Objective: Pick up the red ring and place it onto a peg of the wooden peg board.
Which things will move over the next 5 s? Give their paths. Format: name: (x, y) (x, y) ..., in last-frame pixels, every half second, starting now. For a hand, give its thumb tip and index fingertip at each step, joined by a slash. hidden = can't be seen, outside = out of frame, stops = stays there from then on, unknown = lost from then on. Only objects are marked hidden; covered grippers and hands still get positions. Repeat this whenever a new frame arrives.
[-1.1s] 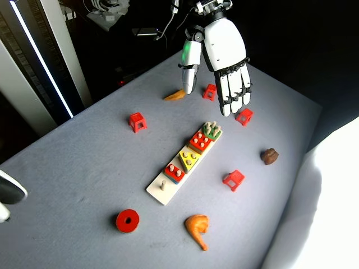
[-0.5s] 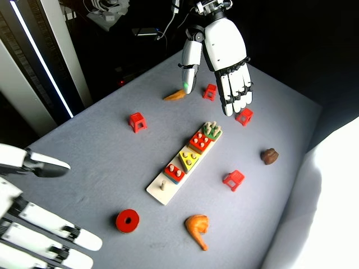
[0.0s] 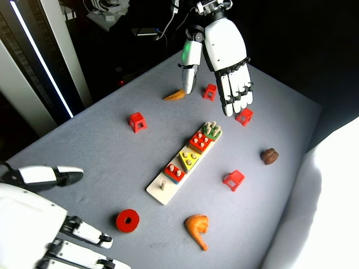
left robot hand: (82, 173)/(111, 243) (101, 197)/(125, 248) (110, 200)/(129, 243) (119, 204)/(133, 238) (125, 207)/(137, 233) (122, 211)/(135, 230) (135, 199)/(149, 218) (153, 175)/(167, 192) (157, 171)/(171, 189) (160, 171)/(173, 189) (161, 176)/(174, 194)

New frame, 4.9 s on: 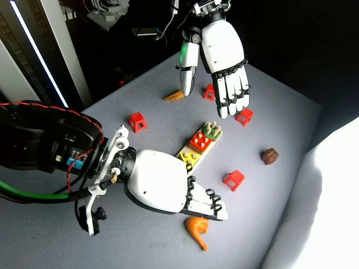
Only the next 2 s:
left robot hand: (159, 176)/(173, 194) (165, 178)/(179, 195) (164, 176)/(183, 195) (132, 159)/(186, 197) (75, 150)/(71, 184)

